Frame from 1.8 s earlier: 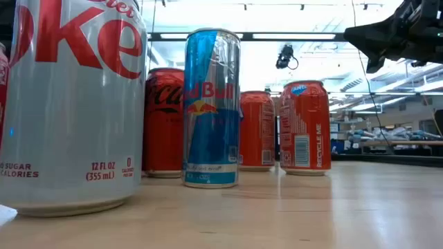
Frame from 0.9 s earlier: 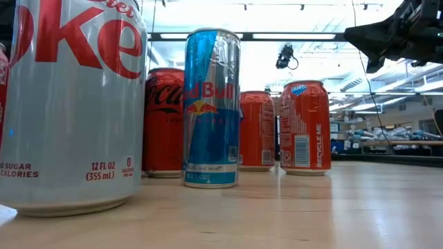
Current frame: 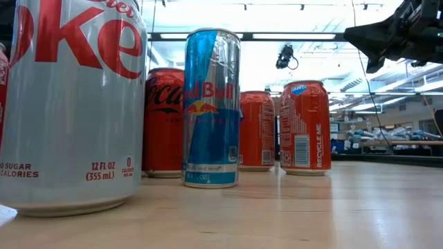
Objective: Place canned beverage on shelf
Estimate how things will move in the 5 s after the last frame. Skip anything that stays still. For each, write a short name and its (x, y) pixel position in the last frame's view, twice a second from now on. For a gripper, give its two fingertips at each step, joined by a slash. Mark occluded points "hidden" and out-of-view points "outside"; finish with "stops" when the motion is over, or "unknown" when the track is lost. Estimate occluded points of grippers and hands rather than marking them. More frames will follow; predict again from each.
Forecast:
robot's left gripper: (121, 71)/(120, 69) (121, 71)/(120, 69) (121, 71)/(120, 69) (122, 56)/(121, 53) (122, 55)/(121, 52) (117, 31)/(115, 29) (121, 35)/(119, 34) (128, 20)/(127, 17) (148, 14)/(146, 9) (122, 35)/(118, 24) (109, 59)/(94, 41)
robot's right gripper: (344, 33)/(342, 37) (344, 33)/(342, 37) (344, 33)/(342, 37) (345, 29)/(343, 32) (351, 13)/(349, 17) (347, 19)/(347, 23) (332, 30)/(332, 32) (320, 51)/(321, 53) (306, 45)/(305, 48) (299, 43)/(297, 49) (287, 30)/(287, 38)

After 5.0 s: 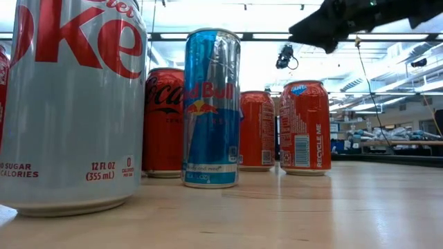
red soda can with label panel: hidden hidden hidden hidden hidden hidden hidden hidden (145, 50) (151, 66) (158, 78)
robot's left gripper: (109, 59)/(94, 41) (114, 81)/(95, 71) (115, 79)/(97, 69) (117, 82)/(91, 68) (119, 101)/(92, 97) (120, 108)/(96, 107) (113, 95)/(91, 91) (135, 50)/(121, 40) (153, 47)/(146, 39) (155, 61)/(152, 56) (162, 74)/(161, 70)
robot's right gripper: (287, 30)/(287, 38) outside/(274, 8) (272, 2)/(272, 13) outside outside/(263, 7) outside/(262, 8) outside/(262, 7) outside/(262, 7) outside/(262, 7) outside/(262, 7) outside/(258, 7)

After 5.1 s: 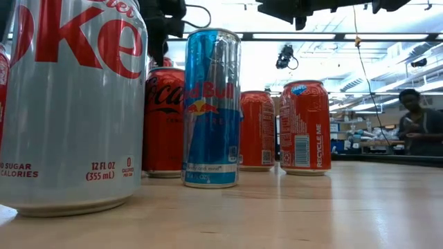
robot's left gripper: (164, 75)/(163, 71) (163, 72)/(163, 68) (158, 78)/(158, 74) (159, 81)/(159, 78) (166, 66)/(167, 65) (184, 45)/(182, 36) (167, 60)/(150, 48) (135, 68)/(115, 53) (118, 50)/(89, 23) (143, 62)/(103, 38) (146, 82)/(104, 68)

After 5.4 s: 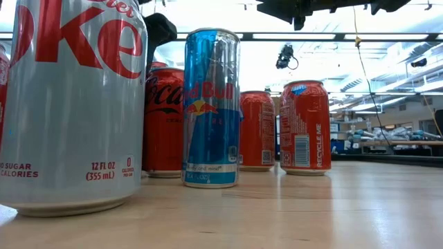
slim blue and silver Red Bull can: hidden hidden hidden (137, 51) (163, 32) (173, 48) (177, 67) (179, 72) stops
red Coca-Cola Zero can with black lettering: (170, 123) (172, 123) (172, 123) (178, 123) stops
robot's left gripper: (146, 89)/(103, 77) (140, 94)/(106, 82) (133, 89)/(106, 79) (147, 49)/(131, 32) (169, 24)/(165, 8) (170, 47)/(175, 39) (176, 63)/(183, 57) (176, 65)/(184, 59) (178, 64)/(185, 57) (184, 61)/(182, 55) (184, 62)/(182, 54)

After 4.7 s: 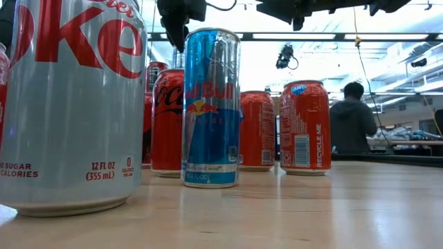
slim blue and silver Red Bull can: (182, 71) (182, 71) (182, 71) (182, 71) (182, 72) (183, 73) (184, 75) (185, 78) (186, 79) stops
robot's left gripper: (184, 61)/(182, 55) (184, 62)/(181, 54) (186, 61)/(178, 56) (185, 62)/(181, 56) (182, 62)/(184, 58) (179, 63)/(186, 59) (180, 63)/(187, 60) (181, 63)/(185, 61) (182, 64)/(186, 62) (181, 65)/(186, 64) (184, 64)/(190, 63)

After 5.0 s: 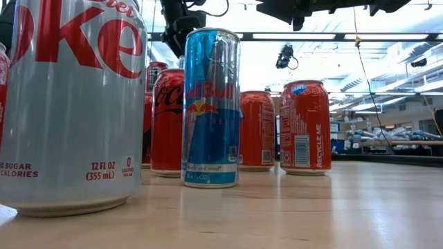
robot's left gripper: (184, 64)/(190, 63) (185, 64)/(191, 62) (186, 59)/(191, 57) (198, 36)/(199, 27) (198, 21)/(184, 1) (152, 33)/(130, 1) (74, 26)/outside (14, 20)/outside outside outside outside
robot's right gripper: outside/(256, 8) outside/(256, 8) outside/(256, 8) outside/(256, 8) (256, 11)/(258, 19) (259, 10)/(259, 19) (260, 6)/(258, 16) (258, 1)/(256, 11) outside/(256, 6) stops

